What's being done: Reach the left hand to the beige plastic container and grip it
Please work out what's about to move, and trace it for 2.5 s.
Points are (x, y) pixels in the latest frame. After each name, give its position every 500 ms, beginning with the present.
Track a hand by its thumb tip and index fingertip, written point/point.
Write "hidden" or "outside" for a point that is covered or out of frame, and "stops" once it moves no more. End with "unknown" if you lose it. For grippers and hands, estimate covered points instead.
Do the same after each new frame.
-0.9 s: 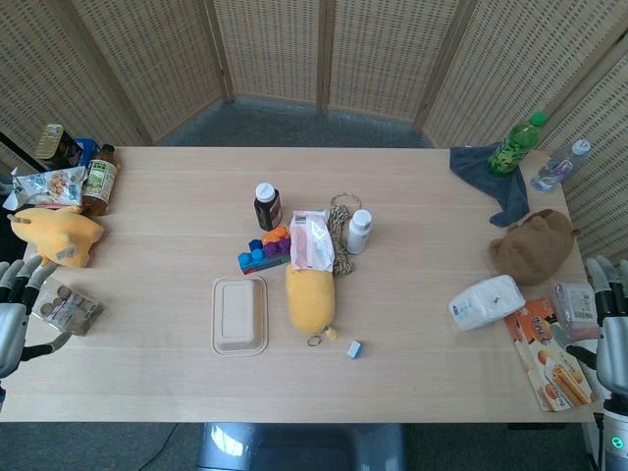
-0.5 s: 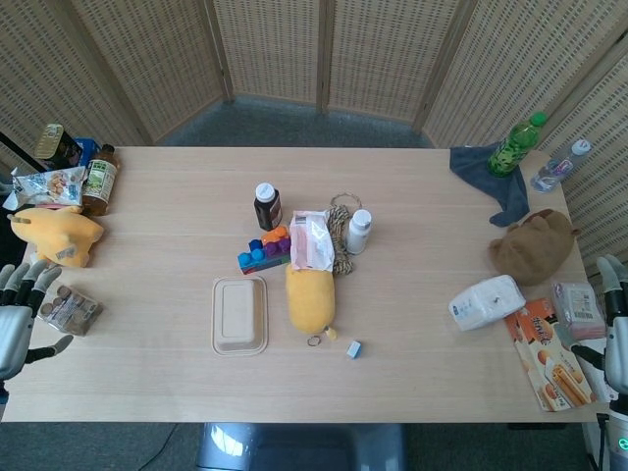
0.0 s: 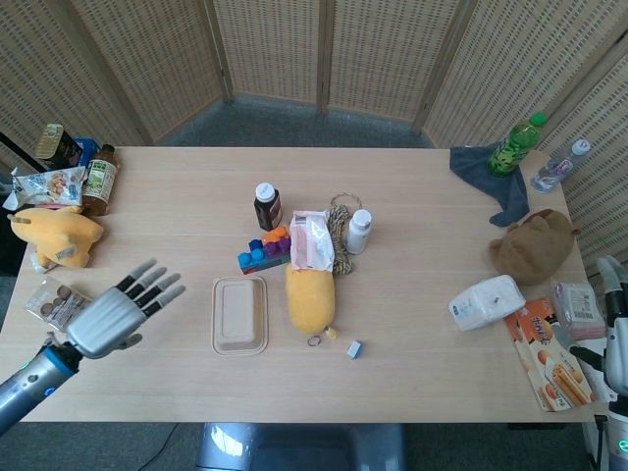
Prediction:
beige plastic container: (239, 315) (239, 315) (240, 316) (241, 316) (242, 307) (244, 291)
left robot hand: (140, 338)/(185, 287) (196, 337)/(240, 314) (210, 337)/(261, 315) (218, 337)/(271, 318) (222, 331)/(267, 320) (224, 318)/(269, 305)
right robot hand: (571, 348)/(601, 260) (575, 349)/(609, 258) (578, 349)/(614, 257) (580, 349)/(618, 257) (580, 350)/(616, 258) (577, 352)/(612, 259)

